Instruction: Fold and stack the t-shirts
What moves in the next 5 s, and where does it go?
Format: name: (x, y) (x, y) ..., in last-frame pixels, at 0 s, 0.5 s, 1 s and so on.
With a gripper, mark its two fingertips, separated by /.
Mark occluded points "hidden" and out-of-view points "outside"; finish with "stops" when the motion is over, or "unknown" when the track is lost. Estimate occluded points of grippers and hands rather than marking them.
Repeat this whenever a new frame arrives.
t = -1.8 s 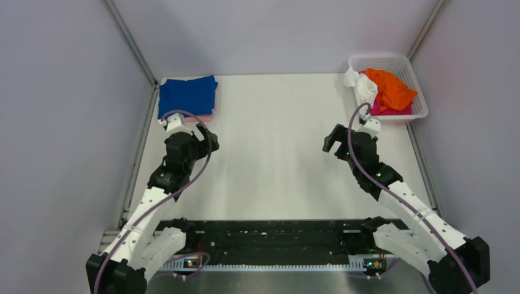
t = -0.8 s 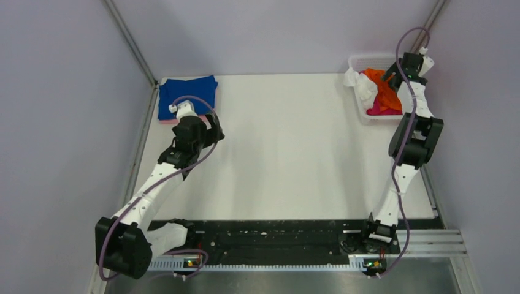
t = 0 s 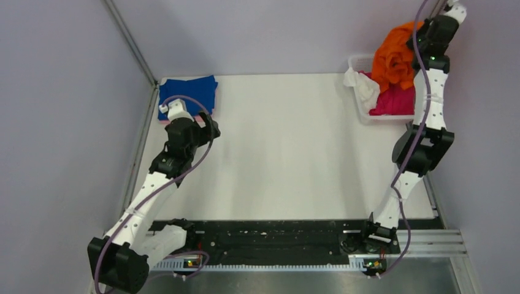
orange t-shirt: (396, 56) (384, 26) (276, 141) (275, 165) (275, 166) (276, 166) (276, 166) (275, 157) (265, 132) (253, 140) (266, 85)
robot's left gripper: (194, 133)/(216, 123) (191, 135)/(212, 126) (191, 147)/(212, 137) (205, 171)/(225, 161) (218, 180)/(231, 172) (234, 179)/(234, 179) (229, 166)/(229, 166) (223, 148)/(223, 148) (175, 110)/(175, 110) (155, 65)/(155, 65) (182, 31)/(182, 31)
robot's right gripper: (411, 36)/(412, 36) outside (291, 118)/(299, 118) (319, 147)/(342, 153) (315, 156)/(335, 160) (307, 157)/(319, 158) (313, 154)/(313, 154) (317, 131)/(317, 131) (352, 91)/(352, 91) (372, 71)/(372, 71) (350, 41)/(351, 41)

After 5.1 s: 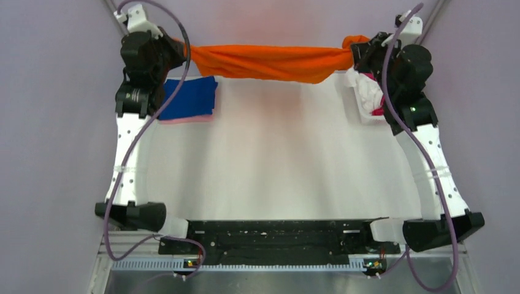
orange t-shirt: (272, 63) (282, 148) (286, 158) (287, 158) (290, 152) (288, 145) (288, 143) (288, 143) (287, 141) (281, 123) (275, 126)
robot's left gripper: (180, 43)/(180, 43) (202, 179)/(218, 168) (220, 131)/(238, 121) (242, 132)/(258, 124) (246, 177)/(265, 170) (207, 178)/(228, 167) (211, 185)/(218, 180) (217, 178)/(217, 178) (218, 174)/(218, 174) (197, 103)/(197, 103) (125, 68)/(125, 68)
robot's right gripper: (354, 44)/(354, 44) (344, 130)/(353, 132) (321, 148)/(345, 153) (316, 159)/(338, 166) (306, 107)/(327, 108) (336, 128)/(359, 137) (333, 174)/(354, 181) (328, 194)/(346, 199) (331, 200)/(331, 200) (359, 115)/(359, 115) (439, 70)/(439, 70)

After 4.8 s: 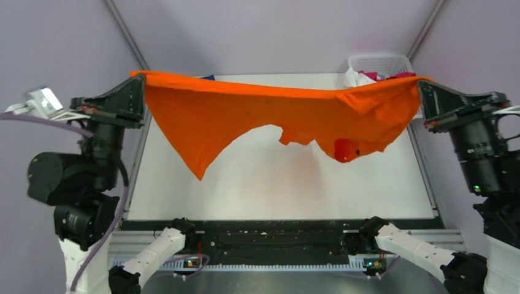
orange t-shirt: (272, 115) (279, 152) (286, 161) (287, 161) (287, 157) (286, 154) (286, 153) stops
robot's left gripper: (142, 71)/(142, 71) (161, 66)/(161, 66) (197, 118)/(210, 110) (206, 130)/(225, 119) (219, 165)/(236, 155) (216, 161)/(234, 151) (213, 155)/(232, 145) (221, 151)/(239, 142) (219, 159)/(238, 149) (216, 159)/(235, 149) (218, 132)/(237, 122)
robot's right gripper: (421, 77)/(421, 77) (408, 55)/(409, 56) (332, 98)/(344, 99) (314, 111)/(335, 115) (300, 116)/(318, 121) (289, 81)/(305, 87) (294, 82)/(313, 85) (292, 98)/(310, 101) (284, 89)/(301, 92) (282, 71)/(299, 73) (305, 103)/(326, 106)

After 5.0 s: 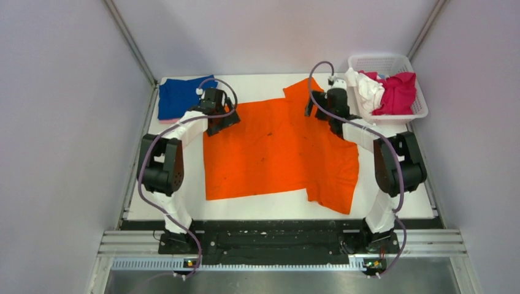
robot's left gripper: (219, 132)/(237, 122) (224, 132)/(242, 122) (220, 141)/(239, 132) (196, 197)/(212, 185) (204, 196)/(209, 191) (207, 190)/(207, 190) (205, 191)/(205, 191) (202, 194)/(202, 194) (203, 167)/(203, 167) (195, 160)/(210, 144) (202, 155)/(218, 139)
robot's right gripper: (307, 108)/(327, 112) (316, 132)/(337, 138) (326, 139)/(347, 147) (336, 163)/(358, 172) (334, 178)/(357, 186) (326, 202)/(347, 208) (328, 209)/(328, 209) (334, 211)/(334, 211) (333, 163)/(334, 163) (319, 126)/(332, 129) (306, 144)/(326, 149)

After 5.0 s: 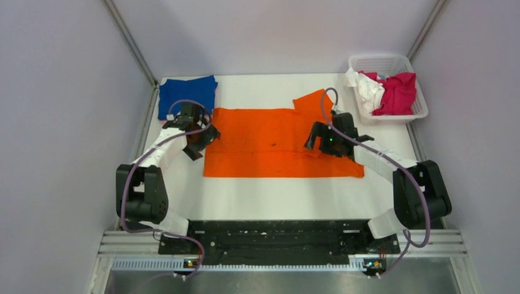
orange t-shirt: (285, 141) (285, 141) (285, 141) (286, 157) (288, 169) stops
robot's left gripper: (202, 155)/(218, 139) (202, 151)/(218, 135) (219, 154)/(235, 141) (218, 177)/(234, 163) (201, 160)/(219, 146) (205, 130)/(219, 122) (210, 136)/(214, 134) stops
robot's right gripper: (305, 145)/(325, 151) (295, 111)/(315, 120) (309, 148)/(329, 155) (315, 173)/(336, 181) (315, 150)/(336, 157) (308, 108)/(330, 112) (307, 115)/(327, 117) (310, 118)/(329, 121) (308, 103)/(326, 106) (313, 112)/(328, 115) (323, 116)/(323, 116)

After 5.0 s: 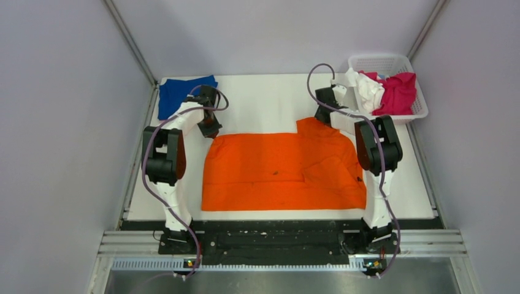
orange t-shirt: (287, 169) (287, 171) (286, 177) (284, 179) (285, 182) (285, 172) (284, 158) (285, 148) stops
robot's left gripper: (214, 137)/(214, 137) (214, 140)/(214, 140) (210, 150)/(210, 150) (205, 135)/(205, 135) (197, 171)/(204, 167) (210, 154)/(230, 145) (224, 175)/(244, 167) (271, 194)/(290, 193) (249, 193)/(270, 195) (251, 203)/(259, 203) (258, 204)/(258, 204)
robot's right gripper: (323, 116)/(323, 116) (328, 118)/(328, 118) (331, 145)/(332, 145) (338, 149)/(338, 149) (328, 179)/(337, 180) (312, 173)/(335, 180) (309, 131)/(328, 140) (278, 96)/(295, 97) (299, 111)/(320, 113) (306, 192)/(320, 193) (307, 209)/(309, 209)

